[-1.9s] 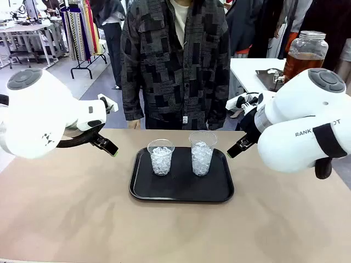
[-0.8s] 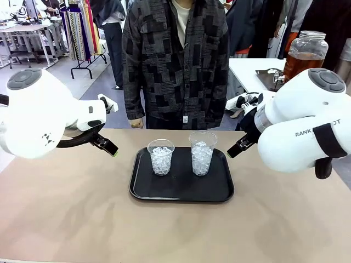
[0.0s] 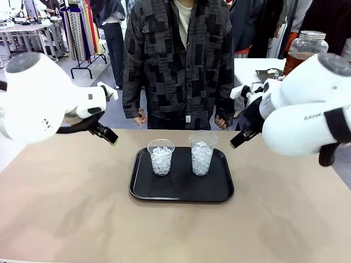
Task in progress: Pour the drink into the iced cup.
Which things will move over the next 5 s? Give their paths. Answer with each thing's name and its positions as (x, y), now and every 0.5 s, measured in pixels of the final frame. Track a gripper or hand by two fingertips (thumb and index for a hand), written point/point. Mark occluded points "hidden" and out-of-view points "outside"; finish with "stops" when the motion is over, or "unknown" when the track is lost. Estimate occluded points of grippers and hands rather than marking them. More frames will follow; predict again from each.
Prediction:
hand on the left: (144, 118)/(141, 127) (140, 128)/(137, 130) (143, 128)/(140, 130) (145, 128)/(141, 131) (147, 129)/(143, 131) (147, 128)/(142, 131) (143, 129)/(138, 132) (147, 129)/(143, 133) (152, 128)/(148, 132) stops
hand on the right: (217, 118)/(216, 123) (211, 129)/(213, 131) outside outside (220, 127)/(224, 131) (207, 128)/(211, 131) outside (224, 128)/(227, 131) (229, 108)/(231, 115) (194, 105)/(189, 108) (179, 115)/(170, 126)
robot's left gripper: (115, 143)/(97, 133) (116, 118)/(97, 113) (115, 111)/(100, 118) (114, 113)/(100, 121) (114, 108)/(101, 118) (110, 100)/(103, 118) (105, 106)/(105, 129) (106, 99)/(107, 123) stops
robot's right gripper: (251, 134)/(232, 146) (257, 112)/(239, 117) (255, 118)/(245, 110) (255, 126)/(245, 118) (254, 125)/(247, 111) (258, 122)/(261, 97) (258, 133)/(263, 107) (253, 132)/(257, 106) stops

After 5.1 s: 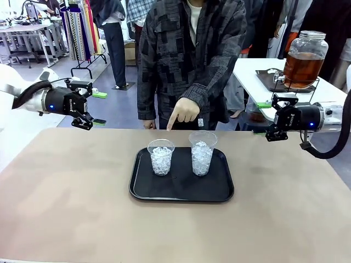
hand on the left: (154, 128)/(150, 131) (152, 128)/(148, 131) (150, 129)/(146, 132) (148, 129)/(143, 133) (146, 129)/(142, 133) (144, 129)/(140, 133) stops
hand on the right: (178, 118)/(168, 130) (175, 121)/(165, 134) (175, 121)/(165, 135) (174, 122)/(164, 136) (174, 122)/(163, 136) (175, 123)/(165, 137) (174, 123)/(164, 137) (174, 123)/(164, 138) stops
robot's left gripper: (107, 98)/(107, 122) (107, 98)/(107, 122) (106, 98)/(107, 121) (106, 107)/(109, 118) (106, 111)/(110, 119) (106, 120)/(111, 118) (112, 135)/(112, 123) (112, 133)/(113, 121) (117, 143)/(121, 130) (122, 147)/(126, 134) (132, 152)/(135, 139)

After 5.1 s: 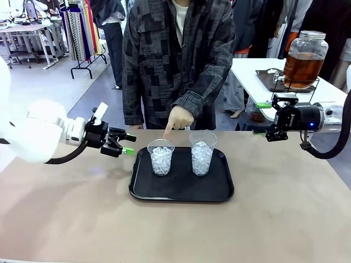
hand on the right: (174, 126)/(164, 140) (185, 118)/(177, 129) outside outside outside outside outside outside outside outside outside
robot's left gripper: (134, 152)/(136, 139) (139, 154)/(142, 141) (142, 156)/(145, 143) (144, 160)/(148, 146) (147, 163)/(149, 149) (151, 163)/(153, 149) (153, 164)/(155, 151) (157, 165)/(160, 151) (161, 165)/(163, 151) (167, 166)/(168, 153) (170, 165)/(170, 153)

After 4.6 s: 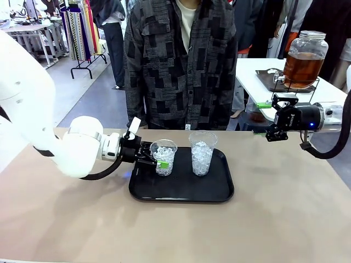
short clear plastic cup with ice: (164, 157) (164, 157) (164, 143) (164, 119) (166, 99) stops
hand on the left: (147, 131)/(143, 134) (148, 130)/(144, 134) outside outside (149, 130)/(144, 134) (149, 130)/(144, 133) (149, 129)/(145, 132) (149, 128)/(145, 130) stops
hand on the right: outside outside outside outside outside (203, 103)/(209, 114) (179, 81)/(190, 90) (158, 84)/(171, 86) (158, 84)/(171, 86) (157, 84)/(171, 84) (157, 84)/(169, 83)
robot's left gripper: (168, 166)/(168, 152) (171, 165)/(171, 153) (171, 160)/(171, 150) (172, 123)/(170, 113) (174, 100)/(172, 91) stops

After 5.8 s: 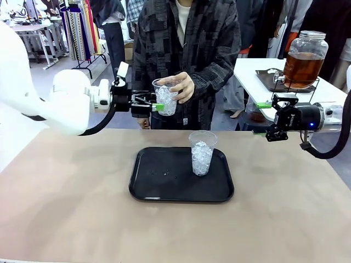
short clear plastic cup with ice: (166, 96) (168, 96) (166, 98) (177, 98) (212, 91) (241, 85) (254, 88) (263, 92) (269, 91) stops
hand on the left: (148, 126)/(145, 129) (145, 127)/(141, 130) (141, 128)/(137, 130) (141, 129)/(137, 131) (181, 113)/(181, 118) (237, 86)/(238, 91) (264, 79)/(266, 82) (280, 75)/(283, 74) (283, 73)/(285, 71) stops
hand on the right: (157, 83)/(166, 82) (159, 84)/(167, 82) (158, 85)/(165, 84) (167, 85)/(175, 85) (202, 81)/(211, 79) (232, 75)/(245, 73) (246, 80)/(261, 79) (256, 87)/(269, 85) (260, 89)/(274, 84) (262, 90)/(275, 84) (264, 90)/(275, 83)
robot's left gripper: (163, 108)/(162, 98) (139, 126)/(139, 115) (121, 141)/(122, 128) stops

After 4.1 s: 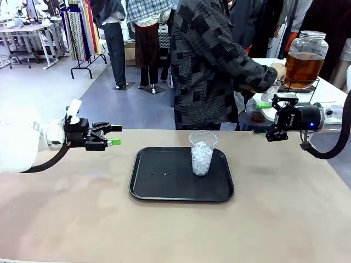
short clear plastic cup with ice: (270, 91) (270, 91) (270, 91) (270, 90) (270, 90) (270, 90) (270, 90) (267, 91) (261, 87) (260, 71) (274, 65)
hand on the left: (283, 73)/(285, 71) (284, 72)/(286, 71) (285, 72)/(287, 70) (286, 71)/(288, 70) (286, 72)/(288, 70) (286, 72)/(288, 70) (281, 71)/(284, 70) (282, 71)/(284, 69) (278, 75)/(280, 76) (253, 96)/(252, 100) (240, 110)/(237, 115)
hand on the right: (261, 89)/(275, 84) (263, 90)/(275, 84) (264, 90)/(275, 83) (265, 90)/(275, 83) (264, 90)/(275, 83) (263, 90)/(275, 83) (262, 90)/(275, 83) (260, 89)/(272, 83) (254, 84)/(266, 80) (260, 70)/(266, 65) (275, 65)/(280, 59)

